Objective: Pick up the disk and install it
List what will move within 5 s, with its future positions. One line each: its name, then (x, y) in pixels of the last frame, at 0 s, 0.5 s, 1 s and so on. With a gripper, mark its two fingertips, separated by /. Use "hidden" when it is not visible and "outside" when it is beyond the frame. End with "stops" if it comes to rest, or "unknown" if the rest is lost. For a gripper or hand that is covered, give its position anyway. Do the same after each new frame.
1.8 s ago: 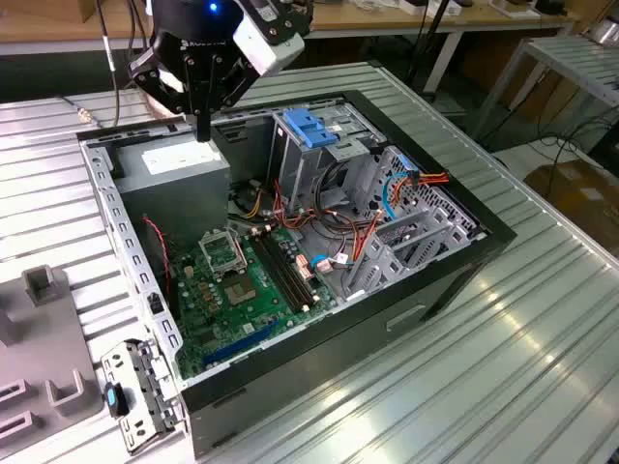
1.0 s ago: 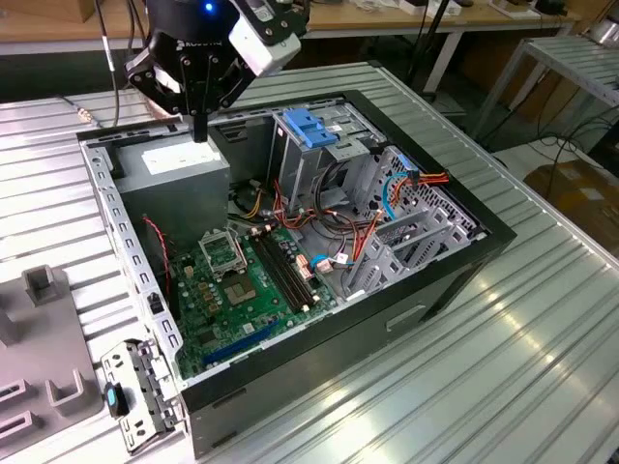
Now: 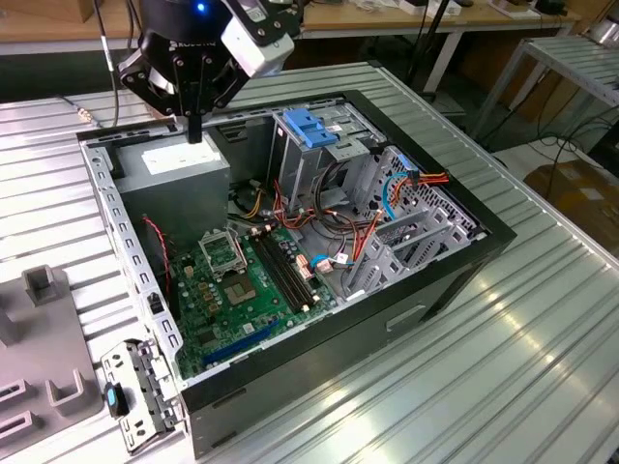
gripper: (196, 140)/(195, 140) (193, 140)/(193, 140) (190, 141)/(189, 141) (188, 141)/(187, 141) (185, 142)/(184, 142) (183, 142)/(183, 142) (182, 143)/(181, 143) (180, 143)/(180, 143) (179, 143)/(178, 143) stops

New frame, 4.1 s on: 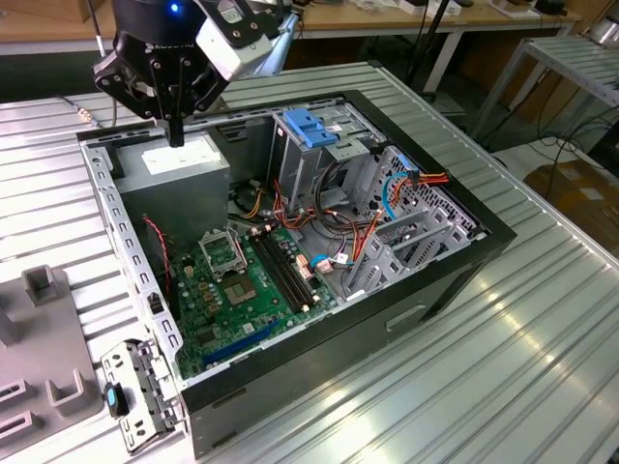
gripper: (178, 143)/(178, 143) (176, 144)/(176, 144) (175, 144)/(174, 144) (174, 144)/(173, 144) (173, 144)/(172, 145) (171, 145)/(171, 145) (170, 145)/(170, 145) (169, 145)/(169, 145) (167, 146)/(167, 146) (163, 147)/(163, 147) (160, 147)/(159, 147)

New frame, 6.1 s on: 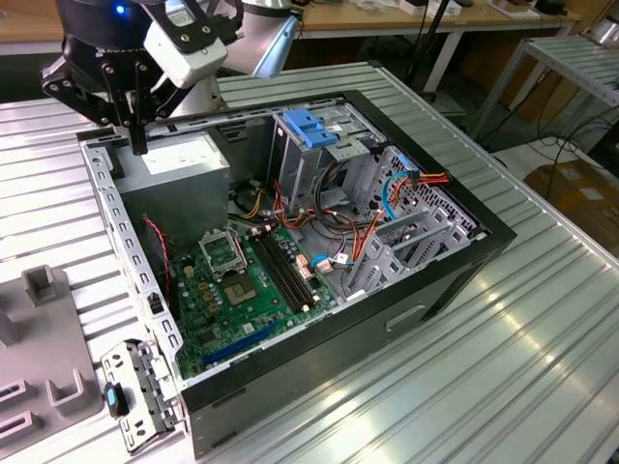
gripper: (138, 152)/(137, 152) (118, 156)/(117, 156) (87, 164)/(86, 164) (76, 166)/(75, 166) (75, 166)/(74, 166) (74, 167)/(73, 167) (71, 167)/(70, 167) (68, 168)/(67, 168) (66, 168)/(65, 168) stops

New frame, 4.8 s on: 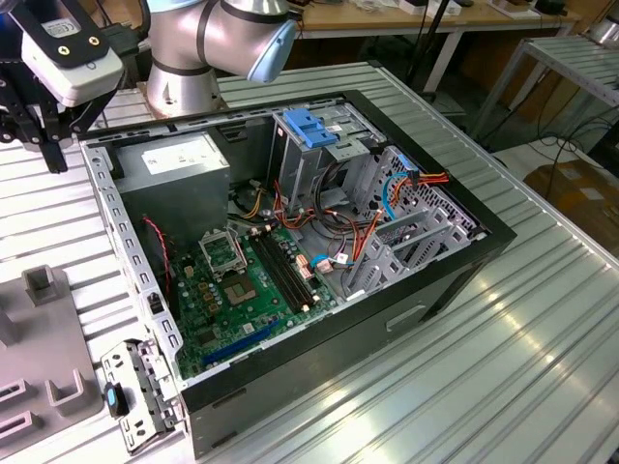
gripper: (62, 169)/(62, 169) (60, 169)/(60, 169) (58, 170)/(58, 170) (55, 171)/(54, 171) (52, 171)/(52, 171) (50, 172)/(49, 172) (47, 172)/(46, 172) (45, 173)/(44, 173) (42, 173)/(41, 173) (39, 174)/(38, 174) (35, 175)/(34, 175)

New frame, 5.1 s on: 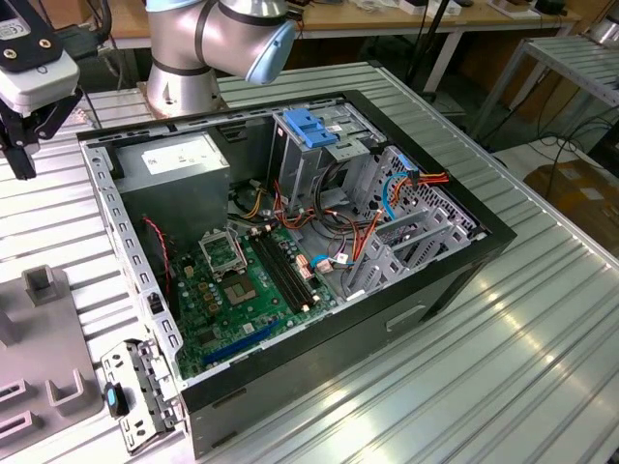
gripper: (32, 175)/(32, 175) (15, 179)/(14, 179) outside outside outside outside outside outside outside outside outside

